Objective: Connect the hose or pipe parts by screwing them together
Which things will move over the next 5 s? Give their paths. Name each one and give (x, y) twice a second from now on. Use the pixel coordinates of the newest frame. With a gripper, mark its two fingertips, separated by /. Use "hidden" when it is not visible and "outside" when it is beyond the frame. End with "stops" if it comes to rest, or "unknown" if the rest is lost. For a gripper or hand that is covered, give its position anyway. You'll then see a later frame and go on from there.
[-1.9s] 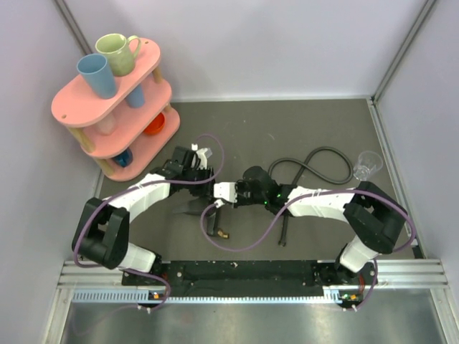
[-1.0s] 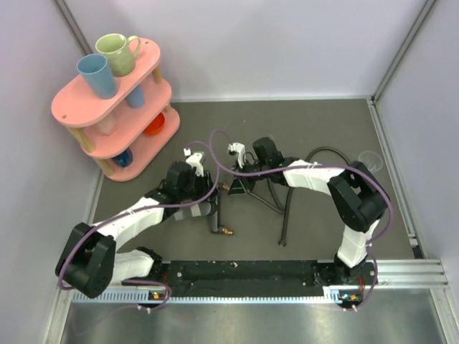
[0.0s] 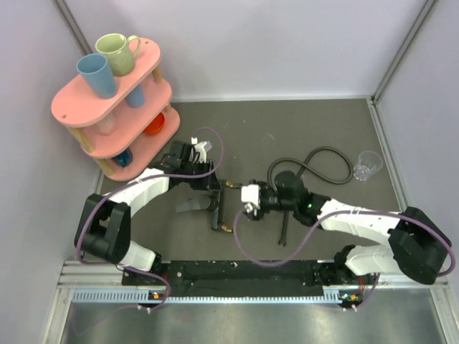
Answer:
dark grey faucet with brass fittings: (209, 205) (209, 207) (207, 208) (208, 210) (207, 212) (208, 212) (209, 213) (213, 214) (212, 214) stops
robot's left gripper: (217, 189)/(222, 189) (219, 194)/(224, 194) (218, 195)/(223, 194) (219, 194)/(225, 194) (215, 193)/(221, 194) (218, 195)/(223, 196) (220, 198)/(225, 199) (221, 198)/(226, 198) (222, 199)/(227, 200) (222, 200)/(226, 202) (235, 198)/(235, 198)
robot's right gripper: (241, 210)/(242, 191) (242, 201)/(240, 189) (237, 192)/(237, 189) (239, 194)/(240, 192) (234, 195)/(235, 193) (237, 198)/(237, 195) (240, 200)/(240, 197) (243, 198)/(243, 195) (242, 202)/(242, 199) (240, 208)/(241, 206) (234, 202)/(237, 194)

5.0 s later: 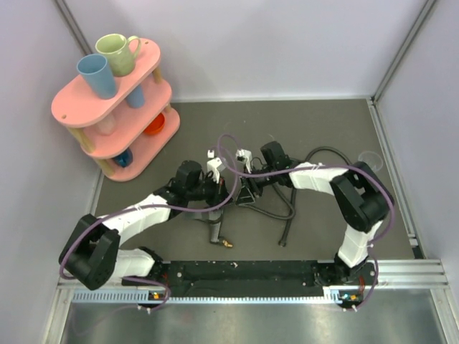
robot's left gripper: (234, 199)/(234, 199) (230, 188)/(233, 190) (219, 193)/(231, 197) (215, 201)/(226, 205) (215, 203)/(225, 206) (212, 202)/(224, 206) (211, 204)/(222, 208) (215, 205)/(221, 208) stops
robot's right gripper: (234, 203)/(237, 197) (242, 193)/(247, 180) (266, 185)/(279, 175) (274, 178)/(288, 169) (273, 179)/(287, 169) (273, 179)/(287, 169) (274, 178)/(287, 169) (267, 184)/(278, 172) (247, 218)/(250, 202) (238, 215)/(238, 203) (235, 209)/(235, 207)

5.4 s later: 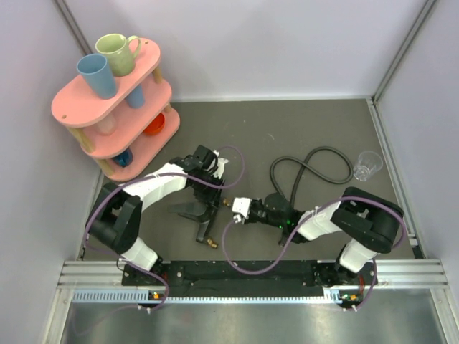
robot's left gripper: (213, 205)/(219, 207) (215, 198)/(220, 201) (211, 195)/(217, 197) (215, 198)/(220, 200) (213, 204)/(218, 205) stops
robot's right gripper: (233, 205)/(233, 202) (233, 199)/(233, 197) (230, 194)/(230, 193) (238, 185)/(243, 175) (242, 214)/(241, 197) (239, 211)/(236, 199) (235, 209)/(232, 199) (230, 211)/(229, 200) (229, 206)/(228, 191) (235, 213)/(233, 199) (233, 205)/(233, 202)

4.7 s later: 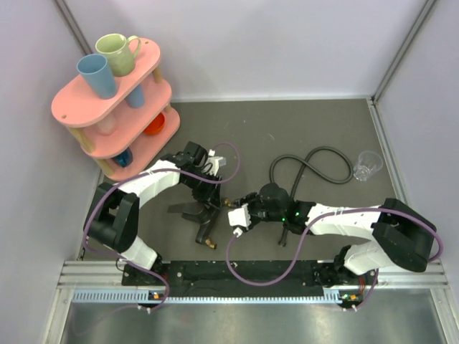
dark grey faucet with brass fittings: (202, 215) (202, 214) (204, 214) (207, 213) (208, 214) (205, 214) (205, 215) (204, 216) (204, 213) (202, 205) (202, 201)
robot's left gripper: (215, 206)/(220, 207) (215, 206)/(220, 207) (216, 199)/(221, 200) (213, 194)/(219, 196) (215, 194)/(221, 196) (212, 197)/(218, 198) (214, 203)/(220, 204) (214, 204)/(219, 205) (211, 195)/(217, 196) (205, 185)/(212, 187) (206, 183)/(213, 185)
robot's right gripper: (237, 214)/(235, 201) (233, 205)/(233, 202) (233, 198)/(233, 195) (230, 193)/(231, 191) (229, 186)/(235, 183) (242, 197)/(246, 181) (238, 211)/(235, 197) (232, 201)/(232, 198) (227, 194)/(228, 191) (221, 187)/(222, 185) (220, 185)/(224, 184)

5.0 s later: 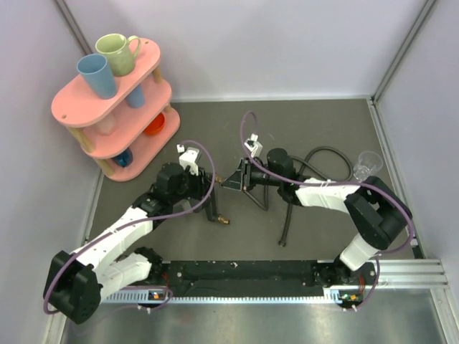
dark grey faucet with brass fittings: (202, 201) (203, 206) (204, 213) (204, 214) (202, 210) (202, 206) (206, 207) (208, 211) (208, 215) (204, 211) (204, 206)
robot's left gripper: (206, 182)/(212, 184) (210, 189)/(216, 191) (210, 196)/(216, 197) (210, 199)/(215, 201) (206, 192)/(211, 194) (203, 187)/(209, 189) (211, 188)/(216, 190) (211, 193)/(217, 194) (214, 197)/(220, 198) (210, 193)/(216, 194) (205, 186)/(211, 187)
robot's right gripper: (221, 184)/(223, 184) (234, 192)/(239, 177) (233, 211)/(230, 197) (228, 197)/(227, 194) (223, 190)/(223, 187) (221, 188)/(222, 186) (229, 181)/(233, 173) (235, 209)/(235, 193) (234, 196)/(233, 191) (228, 192)/(228, 188) (221, 189)/(222, 187)

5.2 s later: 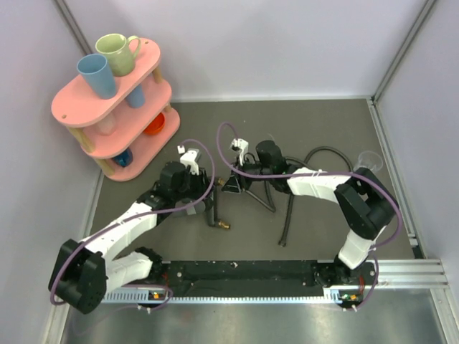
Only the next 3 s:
dark grey faucet with brass fittings: (204, 205) (206, 203) (202, 187) (204, 182) stops
robot's left gripper: (208, 186)/(214, 187) (212, 183)/(218, 184) (205, 169)/(211, 169) (204, 162)/(224, 162) (199, 148)/(218, 157) (192, 179)/(208, 190) (189, 180)/(206, 191)
robot's right gripper: (221, 189)/(224, 185) (238, 194)/(252, 178) (261, 181)/(284, 172) (270, 180)/(294, 172) (270, 176)/(293, 168) (279, 186)/(300, 177) (280, 186)/(300, 177)

